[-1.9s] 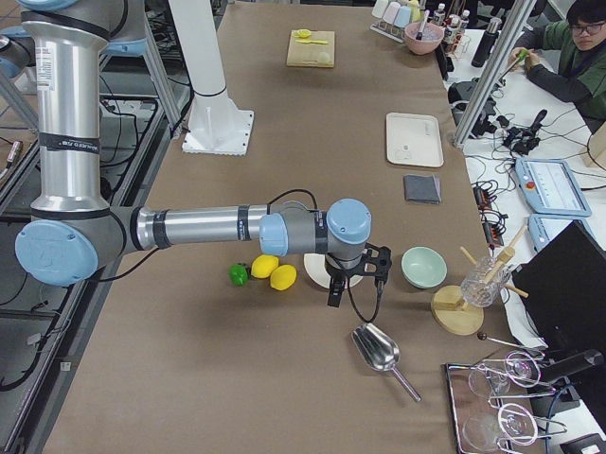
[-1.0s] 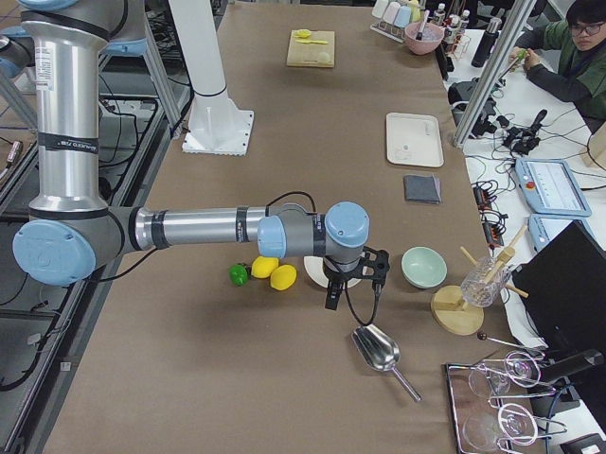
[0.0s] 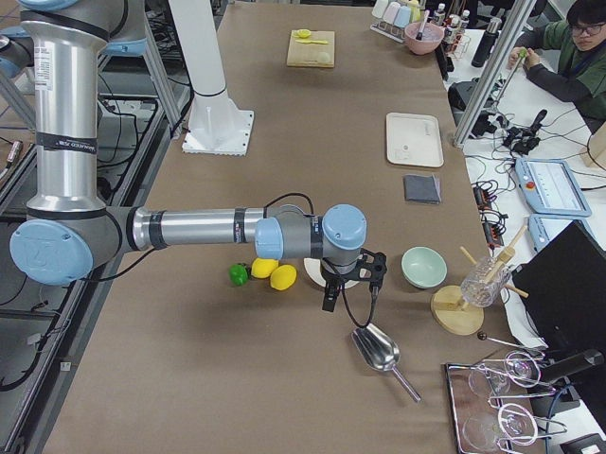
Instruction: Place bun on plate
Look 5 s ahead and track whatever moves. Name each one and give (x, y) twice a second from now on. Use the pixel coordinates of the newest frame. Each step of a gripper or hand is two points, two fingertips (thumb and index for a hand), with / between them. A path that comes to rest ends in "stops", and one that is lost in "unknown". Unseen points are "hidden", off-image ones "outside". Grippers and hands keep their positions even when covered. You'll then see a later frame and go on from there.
hand on the left: (518, 57)/(511, 67) (519, 57)/(512, 67) (519, 57)/(514, 67) (521, 57)/(515, 67) (522, 57)/(517, 67) (523, 58)/(519, 66) (524, 58)/(520, 66) (524, 59)/(520, 67) (524, 59)/(521, 67) (525, 57)/(521, 63) (529, 53)/(524, 59)
robot's right gripper: (336, 273)/(330, 304) (337, 272)/(330, 303) (337, 271)/(331, 302) (337, 271)/(330, 302) (337, 271)/(331, 302) (345, 261)/(341, 292) (348, 261)/(344, 293) (348, 270)/(346, 302) (353, 282)/(355, 314) (354, 277)/(354, 308) (345, 267)/(345, 295)

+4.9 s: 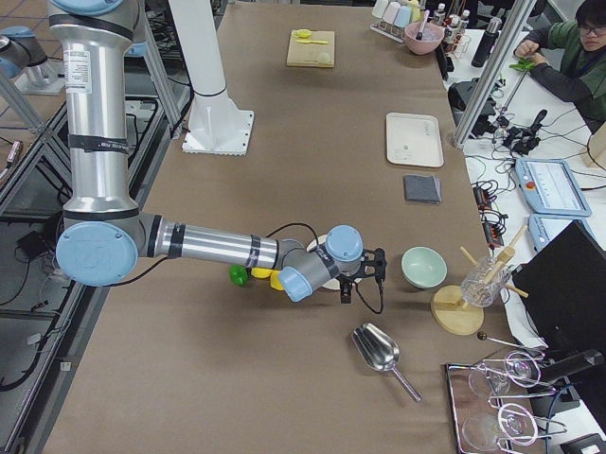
round cream plate: (335, 264) (336, 263) (336, 262) (340, 254) (354, 227) (367, 200) (354, 168) (342, 136) (335, 124) (332, 126) (330, 127)
hand on the left: (527, 53)/(522, 59) (546, 56)/(541, 62) (565, 60)/(560, 66) (579, 62)/(575, 69) stops
hand on the right: (533, 61)/(529, 57) (548, 60)/(543, 56) (563, 58)/(557, 55) (574, 57)/(567, 54) (574, 57)/(567, 54) (574, 58)/(567, 55) (574, 58)/(567, 55) (574, 58)/(567, 56) outside outside outside
robot's left gripper: outside outside outside outside outside outside (357, 14)/(357, 19) (352, 28)/(351, 34) (349, 31)/(347, 38) (346, 34)/(344, 41) (340, 38)/(337, 44)
robot's right gripper: (347, 267)/(347, 295) (337, 269)/(337, 296) (334, 275)/(335, 297) (333, 288)/(333, 290) (348, 271)/(348, 273) (367, 224)/(367, 225) (357, 174)/(357, 176) (338, 144)/(338, 145) (333, 137)/(333, 138) (329, 139)/(328, 140) (330, 134)/(328, 146)

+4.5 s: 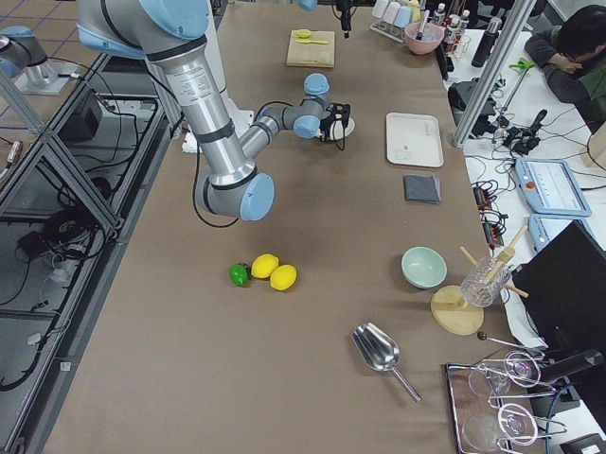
small pale bun: (324, 58) (324, 58) (324, 58) (324, 58) (324, 58) (324, 58) (330, 60) (336, 62) (335, 72) (330, 87) (326, 101)
robot's left gripper: (346, 34)/(344, 41) (340, 38)/(337, 45) (332, 48)/(329, 56) (327, 50)/(323, 60) (323, 56)/(319, 64) (322, 60)/(320, 65) (323, 61)/(321, 64) (329, 62)/(327, 65) (343, 69)/(342, 72) (338, 83)/(337, 86) (324, 104)/(323, 107)
robot's right gripper: (328, 140)/(328, 141) (331, 133)/(329, 146) (347, 128)/(343, 148) (356, 134)/(352, 154) (359, 135)/(354, 155) (360, 136)/(355, 156) (362, 135)/(358, 155) (364, 136)/(359, 156) (369, 143)/(366, 164) (379, 166)/(381, 188) (389, 217)/(394, 243)

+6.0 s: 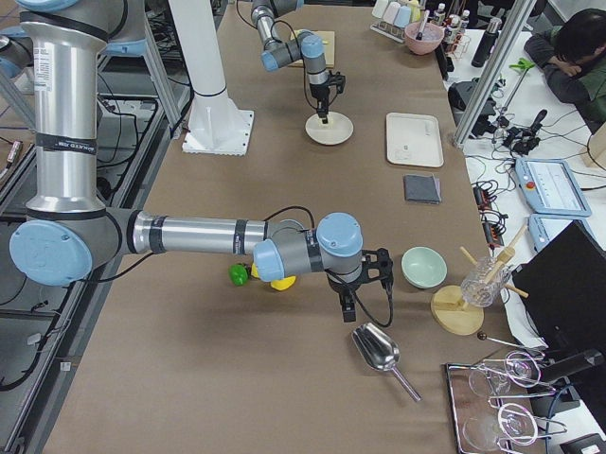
robot's left gripper: (325, 122)/(324, 125) (328, 122)/(327, 126) (330, 124)/(329, 129) (334, 113)/(331, 125) (353, 85)/(351, 96) (371, 49)/(367, 61) (370, 28)/(369, 40) outside/(360, 8) outside outside outside
robot's right gripper: (346, 282)/(350, 315) (336, 290)/(340, 324) (337, 290)/(342, 323) (338, 289)/(342, 323) (337, 290)/(340, 324) (336, 285)/(339, 318) (333, 278)/(336, 310) stops

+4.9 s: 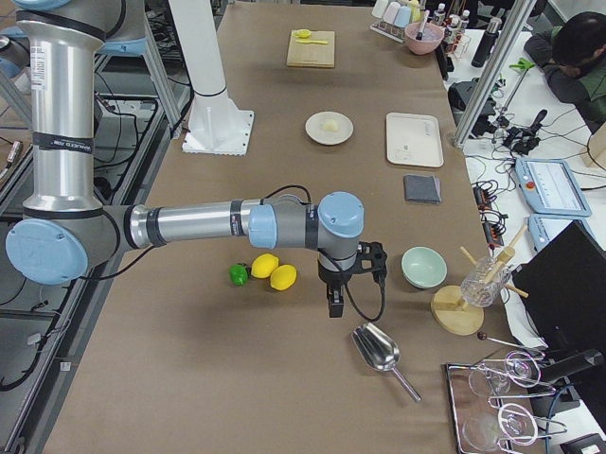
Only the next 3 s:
hand on the left: (578, 68)/(573, 74) (578, 68)/(573, 74) (578, 68)/(573, 74) (578, 66)/(573, 73) (579, 64)/(574, 71) (580, 60)/(576, 68) (580, 56)/(578, 64)

